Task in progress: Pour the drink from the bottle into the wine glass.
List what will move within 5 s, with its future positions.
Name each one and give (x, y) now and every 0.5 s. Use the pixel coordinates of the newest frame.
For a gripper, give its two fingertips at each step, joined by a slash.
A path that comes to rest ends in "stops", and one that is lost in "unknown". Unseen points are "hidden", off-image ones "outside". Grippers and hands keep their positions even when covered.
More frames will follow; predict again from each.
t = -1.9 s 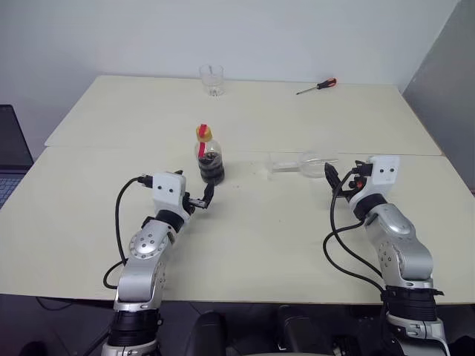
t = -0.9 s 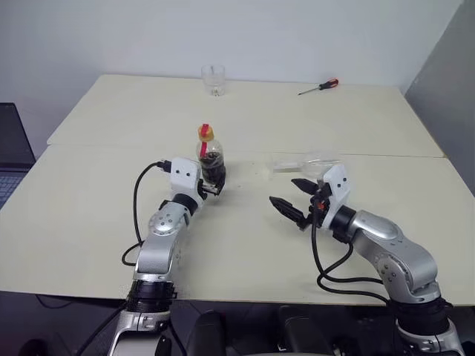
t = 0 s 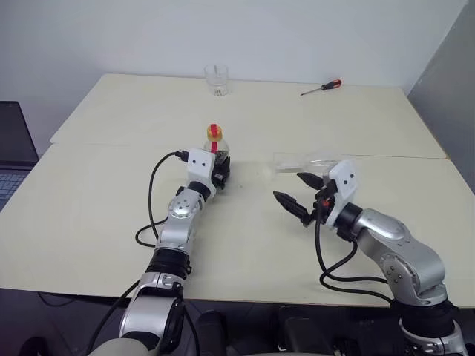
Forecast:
clear plastic bottle with dark contents: (217, 157) (243, 165) (247, 168) (248, 170) (248, 172) (249, 172) (249, 172) (248, 171) (245, 169) (240, 173) (249, 171)
yellow bottle cap: (215, 132) (242, 142) (249, 144) (251, 146) (252, 148) (252, 149) (252, 148) (251, 147) (247, 146) (238, 149) (249, 145)
left gripper: (207, 154)/(229, 158) (232, 164)/(252, 172) (236, 167)/(255, 176) (237, 169)/(256, 178) (238, 170)/(257, 180) (238, 171)/(257, 180) (238, 171)/(257, 180) (237, 171)/(256, 179) (235, 169)/(254, 178) (230, 172)/(250, 180) (239, 168)/(259, 177)
right gripper: (272, 191)/(296, 174) (270, 138)/(298, 123) (246, 150)/(271, 135) (240, 150)/(262, 137) (238, 147)/(257, 135) (235, 148)/(253, 136) (236, 149)/(250, 138) (238, 147)/(249, 139) (235, 150)/(241, 138) (229, 153)/(231, 141) (241, 157)/(245, 132)

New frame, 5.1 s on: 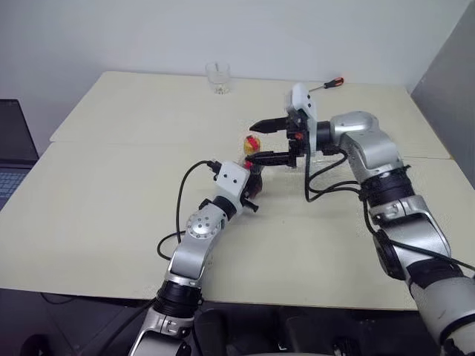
clear plastic bottle with dark contents: (252, 170) (248, 167) (248, 166) (248, 165) (247, 165) (249, 164) (249, 163) (246, 162) stops
yellow bottle cap: (252, 144) (246, 142) (247, 140) (247, 139) (246, 139) (249, 137) stops
left gripper: (241, 168)/(261, 177) (237, 165)/(258, 174) (237, 164)/(257, 173) (237, 163)/(257, 171) (236, 163)/(256, 171) (239, 162)/(258, 171) (239, 162)/(258, 170) (236, 161)/(255, 169) stops
right gripper: (245, 158)/(249, 129) (246, 98)/(271, 79) (232, 113)/(261, 99) (220, 127)/(251, 116) (225, 130)/(250, 123) (231, 130)/(256, 123) (244, 136)/(271, 125) (246, 140)/(273, 127) (228, 131)/(256, 120) (222, 127)/(251, 118) (227, 128)/(255, 120)

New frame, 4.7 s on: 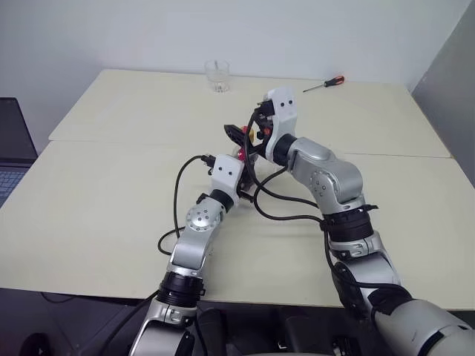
right gripper: (223, 125)/(251, 118) (230, 130)/(257, 121) (237, 136)/(264, 125) (242, 144)/(268, 130) (242, 146)/(267, 132) (229, 134)/(255, 121) (223, 128)/(249, 117) (227, 128)/(254, 118) stops

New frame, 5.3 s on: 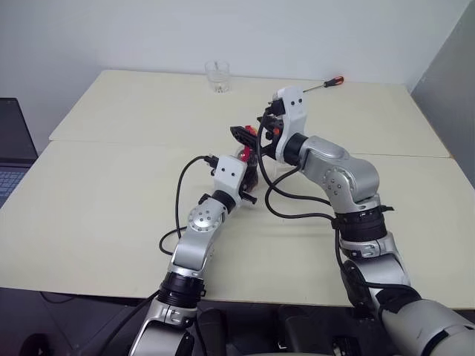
clear plastic bottle with dark contents: (248, 162) (248, 162) (248, 162) (249, 162) (252, 160) (255, 156) (252, 159) (218, 157) (183, 156) (157, 155) (156, 156)
yellow bottle cap: (250, 133) (250, 133) (250, 133) (252, 134) (255, 131) (260, 125) (272, 113) hidden hidden hidden hidden
left gripper: (237, 158)/(256, 164) (237, 158)/(256, 163) (237, 158)/(257, 164) (239, 159)/(258, 166) (241, 158)/(260, 165) (244, 154)/(264, 161) (241, 158)/(261, 165) (206, 156)/(226, 160) (171, 154)/(191, 155) (143, 153)/(163, 152) (142, 154)/(163, 153)
right gripper: (230, 128)/(257, 118) (232, 125)/(260, 116) (237, 133)/(263, 123) (238, 132)/(251, 125) (241, 129)/(253, 122) (247, 122)/(258, 116) (260, 109)/(269, 108) (294, 134)/(309, 133) (327, 159)/(350, 157) (353, 178)/(387, 176) (351, 165)/(386, 163)

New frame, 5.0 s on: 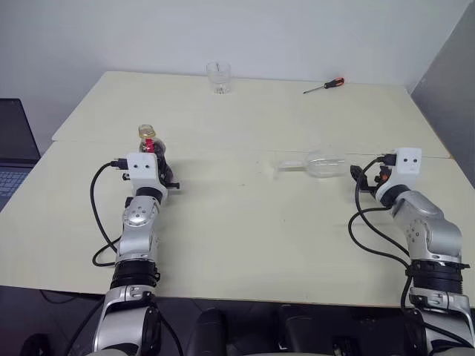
clear plastic bottle with dark contents: (156, 156) (151, 160) (151, 160) (154, 160) (146, 162) stops
clear wine glass: (313, 165) (313, 165) (313, 165) (313, 165) (308, 165) (307, 165) (307, 165) (307, 165) (291, 158) (266, 146) (240, 135)
left gripper: (142, 154)/(163, 153) (134, 170)/(174, 169) (134, 177)/(177, 176) (152, 202)/(189, 205) (196, 184)/(223, 201) (195, 187)/(220, 207) (198, 183)/(223, 203) (197, 182)/(222, 202) (196, 183)/(221, 202) (194, 185)/(220, 204) (193, 187)/(219, 205)
right gripper: (351, 165)/(386, 163) (344, 164)/(378, 160) (341, 155)/(374, 151) (333, 145)/(364, 145) (304, 163)/(331, 177) (305, 163)/(330, 177) (281, 148)/(304, 163) (275, 142)/(297, 159) (264, 146)/(282, 158) (248, 150)/(261, 155) (232, 154)/(240, 151)

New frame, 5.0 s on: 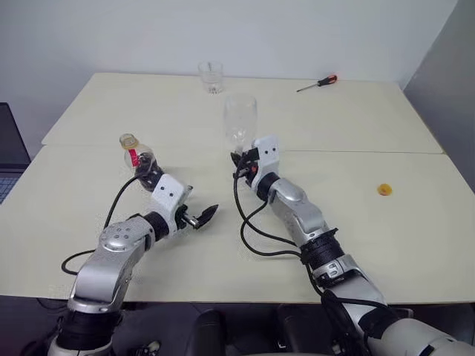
clear plastic bottle with dark contents: (142, 162) (147, 162) (152, 162) (153, 163) (150, 164) (151, 162) (154, 162) (152, 162) (151, 162) (153, 161) (162, 159)
yellow bottle cap: (384, 190) (386, 191) (388, 194) (387, 195) (385, 194) (387, 194) stops
clear wine glass: (240, 135) (240, 153) (254, 162) (253, 164) (252, 164) (253, 163) stops
left gripper: (193, 187)/(219, 205) (177, 194)/(204, 209) (177, 187)/(204, 202) (180, 186)/(206, 202) (182, 185)/(208, 201) (177, 186)/(206, 198) (135, 197)/(175, 200) (130, 185)/(171, 186) (131, 174)/(171, 174) (139, 164)/(174, 165) (149, 156)/(170, 159)
right gripper: (232, 154)/(240, 151) (236, 168)/(246, 165) (246, 175)/(255, 172) (245, 177)/(255, 174) (238, 193)/(260, 178) (275, 202)/(292, 182) (295, 154)/(311, 121) (282, 154)/(297, 119) (274, 154)/(288, 117) (274, 155)/(288, 119) (278, 154)/(293, 118)

